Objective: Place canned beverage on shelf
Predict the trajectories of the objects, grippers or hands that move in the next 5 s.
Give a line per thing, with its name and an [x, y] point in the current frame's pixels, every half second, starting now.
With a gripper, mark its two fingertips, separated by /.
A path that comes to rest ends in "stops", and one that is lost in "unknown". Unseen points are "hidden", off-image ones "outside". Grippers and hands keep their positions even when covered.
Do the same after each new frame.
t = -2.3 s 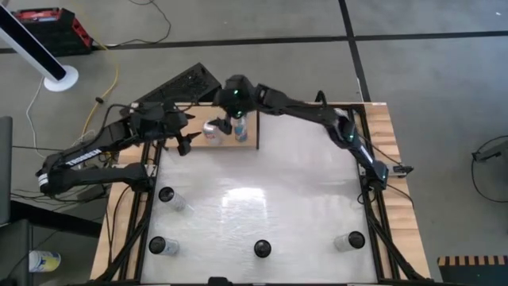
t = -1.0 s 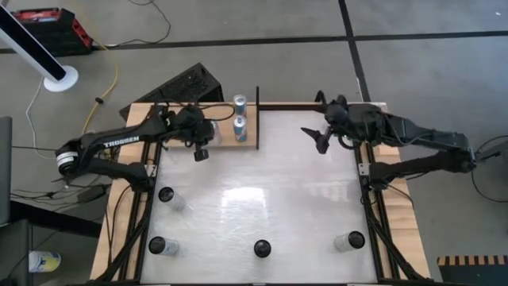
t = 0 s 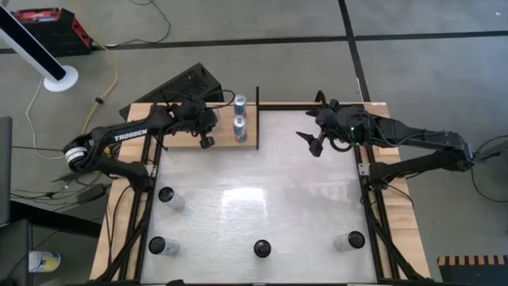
silver soda can: [213, 121] [213, 116] [215, 112] [216, 111] [216, 110] stops
robot's left gripper: [215, 124]/[215, 124] [209, 119]/[209, 119] [211, 116]/[211, 116] [214, 114]/[214, 114] [206, 111]/[206, 111] [209, 111]/[209, 111] [212, 112]/[212, 112] [208, 111]/[208, 111] [217, 120]/[217, 120] stops
robot's right gripper: [296, 132]/[306, 113] [297, 129]/[307, 110] [297, 129]/[307, 110] [297, 129]/[307, 111] [297, 130]/[307, 112] [297, 131]/[307, 113] [297, 131]/[307, 113] [311, 117]/[325, 105] [327, 113]/[344, 109] [326, 116]/[342, 113] [327, 119]/[340, 116]

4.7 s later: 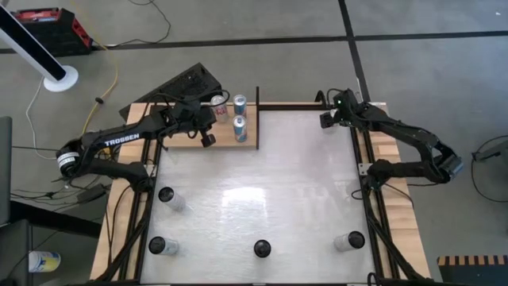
silver soda can: [332, 122] [323, 110] [294, 110] [251, 118] [217, 126] [219, 128] stops
robot's left gripper: [217, 120]/[217, 120] [215, 123]/[215, 123] [202, 123]/[202, 123] [182, 117]/[182, 117] [179, 115]/[179, 115] [179, 116]/[179, 116] [181, 117]/[181, 117] [181, 117]/[181, 117] [196, 122]/[196, 122] [221, 138]/[221, 138] [227, 138]/[227, 138]
robot's right gripper: [325, 118]/[342, 115] [323, 115]/[336, 111] [282, 99]/[294, 88] [217, 116]/[225, 102] [213, 125]/[220, 113] [217, 128]/[223, 116] [217, 129]/[222, 116] [216, 130]/[222, 114] [232, 122]/[236, 104] [272, 114]/[276, 98] [281, 121]/[285, 106]

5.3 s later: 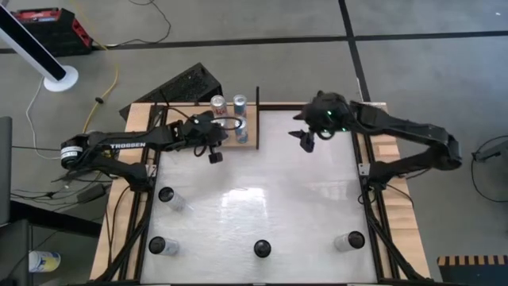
white can with black top: [262, 248] [262, 248] [262, 248] [262, 248] [262, 248] [262, 248] [262, 248] [262, 248] [263, 247] [246, 213] [216, 157]
robot's left gripper: [229, 136]/[229, 136] [226, 128]/[226, 128] [224, 127]/[224, 127] [231, 162]/[231, 162] [236, 218]/[235, 220] [259, 233]/[246, 248] [270, 241]/[254, 258] [273, 245]/[257, 261] [272, 247]/[259, 259] [266, 218]/[257, 231] [218, 145]/[218, 159]
robot's right gripper: [288, 133]/[293, 119] [296, 139]/[301, 126] [296, 139]/[301, 126] [292, 152]/[296, 139] [297, 193]/[296, 175] [299, 194]/[297, 177] [299, 194]/[298, 177] [299, 194]/[298, 177] [299, 194]/[298, 177] [297, 190]/[297, 172] [291, 161]/[293, 145]

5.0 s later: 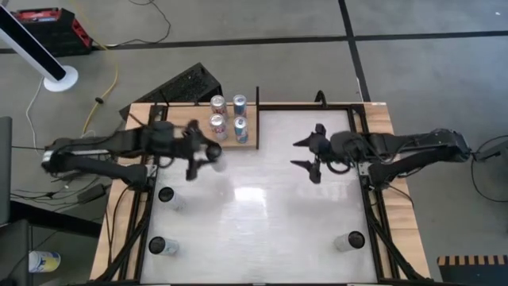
white can with black top: [216, 157] [196, 128] [191, 119] [193, 118] [192, 118] [192, 118] [192, 118] [194, 119] [198, 124] [194, 126] [193, 127]
robot's left gripper: [218, 145]/[218, 159] [194, 108]/[198, 119] [192, 104]/[196, 114] [193, 102]/[198, 113] [188, 98]/[198, 108] [182, 100]/[196, 108] [185, 103]/[198, 111] [193, 107]/[200, 114] [200, 111]/[202, 121] [196, 113]/[197, 124] [195, 114]/[197, 126]
robot's right gripper: [291, 161]/[293, 145] [291, 145]/[295, 130] [292, 146]/[295, 132] stops

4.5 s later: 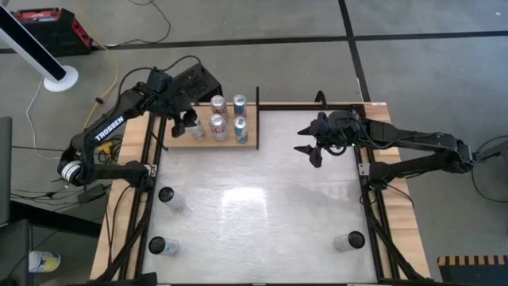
white can with black top: [194, 126] [193, 127] [193, 128] [193, 128] [193, 127] [193, 124] [194, 120] [194, 117] [195, 116] [197, 113] [198, 110]
robot's left gripper: [196, 113]/[197, 124] [195, 114]/[197, 126] [197, 105]/[199, 118] [195, 132]/[195, 138] [191, 131]/[191, 131] [189, 125]/[189, 125] [188, 122]/[188, 122] [189, 131]/[189, 131] [194, 121]/[194, 121] stops

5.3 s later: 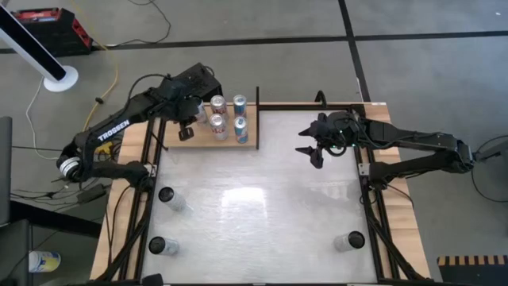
robot's left gripper: [198, 119]/[198, 119] [202, 113]/[202, 113] [202, 112]/[202, 112] [200, 112]/[200, 112] [191, 111]/[191, 111] [190, 107]/[190, 107] [195, 128]/[195, 128] [211, 155]/[211, 155] [226, 164]/[226, 164] [227, 169]/[227, 169] [227, 169]/[227, 169]
robot's right gripper: [295, 149]/[298, 135] [295, 149]/[298, 134] [295, 149]/[298, 135] [295, 149]/[299, 135] [295, 148]/[299, 134] [296, 147]/[299, 133] [294, 152]/[298, 140] [305, 200]/[308, 189] [336, 230]/[353, 224] [352, 249]/[371, 244] [348, 240]/[370, 234]

